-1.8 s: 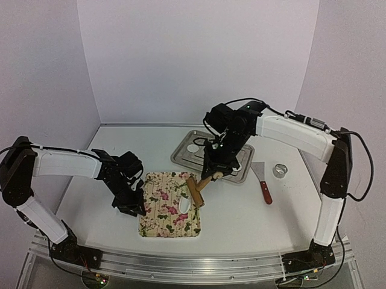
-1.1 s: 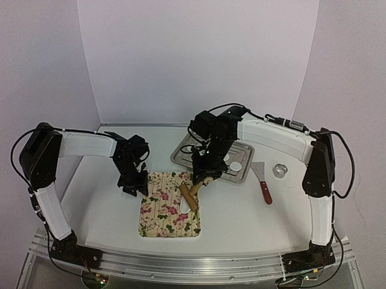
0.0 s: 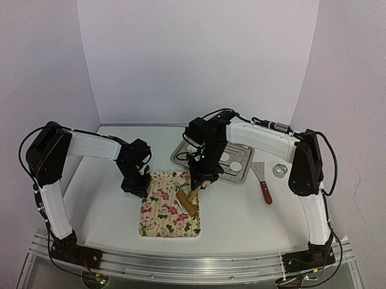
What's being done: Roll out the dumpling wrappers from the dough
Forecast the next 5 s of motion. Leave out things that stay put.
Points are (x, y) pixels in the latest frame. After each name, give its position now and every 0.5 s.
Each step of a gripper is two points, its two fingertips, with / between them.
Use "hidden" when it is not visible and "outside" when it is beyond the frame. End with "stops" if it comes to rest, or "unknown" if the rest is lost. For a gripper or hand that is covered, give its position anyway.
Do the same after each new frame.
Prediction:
wooden dough roller: (191, 197) (182, 204) (173, 213) (175, 216) (187, 203) (193, 196) (192, 199) (190, 201) (184, 207) (179, 210) (176, 211)
white dough piece: (183, 206) (183, 208) (183, 209) (185, 212) (185, 210) (185, 210) (185, 210) (183, 211) (175, 218) (170, 222) (167, 223)
left gripper: (143, 197)/(147, 197) (143, 197)/(147, 197) (144, 197)/(149, 196) (147, 195)/(151, 195) (150, 193)/(154, 192) (152, 191)/(156, 191) stops
right gripper: (192, 190)/(201, 189) (184, 195)/(194, 196) (175, 205)/(185, 204) (176, 209)/(185, 206) (187, 196)/(196, 194) (192, 189)/(201, 188) (192, 191)/(201, 190) (191, 193)/(200, 193) (184, 199)/(193, 198) (181, 202)/(190, 200) (178, 203)/(187, 202)

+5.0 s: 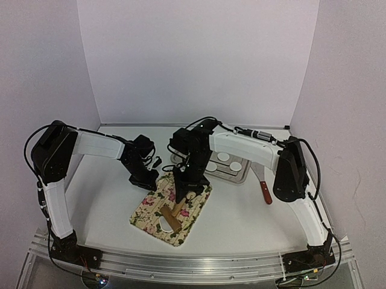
wooden dough roller: (176, 211) (179, 211) (185, 207) (191, 203) (197, 197) (195, 197) (195, 199) (195, 203) (191, 205) (193, 205) (198, 199)
floral cutting board: (172, 207) (173, 206) (173, 204) (174, 203) (176, 201) (179, 201) (180, 201) (180, 201) (179, 202) (180, 201) (182, 199)
white dough piece: (167, 223) (169, 222) (175, 218) (180, 214) (184, 210) (187, 210) (188, 210) (186, 211) (182, 213) (183, 213) (185, 210)
left gripper: (153, 191)/(156, 190) (153, 191)/(157, 190) (154, 190)/(158, 188) (155, 188)/(158, 187) (152, 188)/(157, 187) (146, 197)/(155, 196) (145, 204)/(154, 203) (147, 207)/(153, 206) (149, 207)/(154, 206) (151, 206)/(155, 205) (153, 202)/(157, 200)
right gripper: (177, 203)/(186, 202) (180, 202)/(190, 202) (188, 197)/(197, 199) (194, 194)/(203, 195) (199, 188)/(209, 189) (196, 188)/(206, 189) (196, 191)/(206, 191) (197, 194)/(207, 194) (193, 197)/(203, 197) (195, 196)/(205, 197) (199, 191)/(209, 191)

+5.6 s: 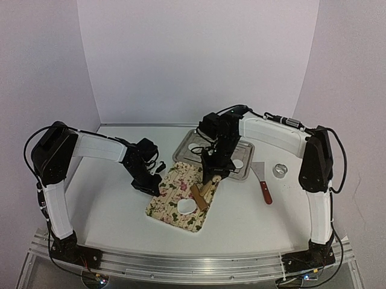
wooden dough roller: (203, 192) (192, 193) (189, 198) (190, 198) (189, 199) (187, 200) (187, 200) (189, 200) (192, 200) (195, 199) (197, 198)
right gripper: (204, 184)/(213, 184) (194, 185)/(203, 185) (191, 190)/(201, 190) (192, 190)/(201, 191) (191, 191)/(201, 192) (190, 191)/(199, 193) (189, 192)/(199, 193) (192, 192)/(201, 194) (196, 191)/(205, 194) (200, 190)/(209, 193) (202, 189)/(211, 192)

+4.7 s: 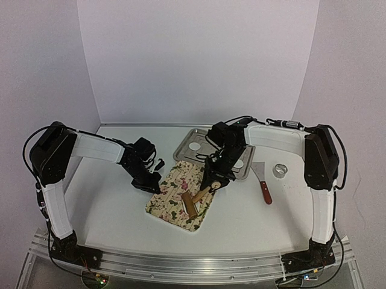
wooden dough roller: (196, 199) (198, 198) (197, 198) (193, 199) (185, 202) (183, 203) (188, 202) (190, 201) (186, 202) (182, 203) (179, 205)
white dough piece: (191, 205) (191, 205) (190, 205) (186, 206) (179, 208) (177, 208) (180, 209) (181, 209) (178, 210) (174, 211) (172, 213)
right gripper: (201, 190)/(210, 193) (203, 189)/(212, 192) (201, 189)/(211, 191) (196, 190)/(206, 192) (188, 192)/(197, 194) (186, 193)/(195, 195) (192, 192)/(201, 195) (194, 191)/(203, 194) (189, 192)/(198, 194) (184, 193)/(194, 195) (182, 195)/(191, 197)

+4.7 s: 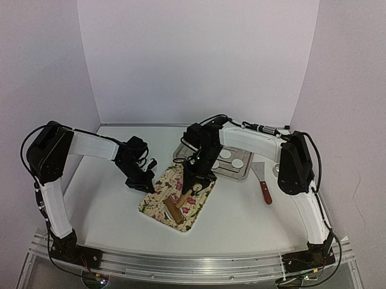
wooden dough roller: (180, 204) (179, 205) (185, 204) (192, 201) (195, 197) (195, 191) (208, 197) (211, 208) (197, 209) (185, 209) (186, 210)
floral cutting board: (178, 196) (178, 196) (178, 196) (178, 194) (177, 192) (172, 190) (172, 203) (176, 207) stops
white dough piece: (173, 212) (172, 213) (176, 212) (183, 208) (186, 205) (186, 199) (185, 214) (185, 219) stops
left gripper: (151, 193)/(154, 193) (151, 193)/(154, 193) (151, 193)/(154, 193) (151, 193)/(154, 193) (150, 193)/(153, 192) (144, 197)/(148, 195) (144, 204)/(148, 202) (148, 200)/(153, 199) (138, 210)/(147, 205) (130, 219)/(143, 211) (133, 222)/(141, 216)
right gripper: (183, 194)/(192, 195) (181, 196)/(191, 197) (189, 194)/(198, 197) (196, 191)/(205, 194) (201, 188)/(210, 191) (199, 182)/(208, 184) (209, 189)/(218, 190) (211, 201)/(220, 199) (197, 201)/(207, 199) (185, 202)/(194, 200) (186, 203)/(195, 200)

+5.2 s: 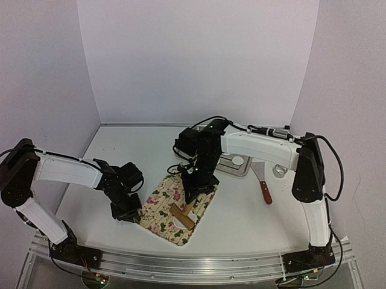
wooden dough roller: (186, 210) (183, 214) (180, 217) (179, 218) (178, 220) (177, 221) (176, 221) (184, 208) (193, 198) (192, 198) (191, 200)
floral cutting board: (176, 207) (177, 207) (177, 207) (177, 207) (177, 207) (177, 207) (176, 205) (175, 200) stops
white dough piece: (185, 220) (182, 221) (179, 223) (177, 224) (176, 225) (178, 225) (181, 223) (182, 217) stops
left gripper: (134, 223)/(140, 219) (135, 223)/(139, 220) (135, 223)/(139, 220) (135, 223)/(139, 220) (135, 223)/(139, 220) (135, 223)/(139, 220) (135, 222)/(140, 219) (137, 217)/(141, 215) (137, 214)/(142, 211) stops
right gripper: (186, 203)/(195, 200) (184, 206)/(193, 205) (182, 208)/(191, 207) (181, 209)/(190, 208) (180, 210)/(189, 209) (178, 211)/(187, 210) (177, 210)/(186, 209) (185, 199)/(195, 197) (194, 189)/(203, 188) (193, 191)/(202, 190) (193, 193)/(202, 191)

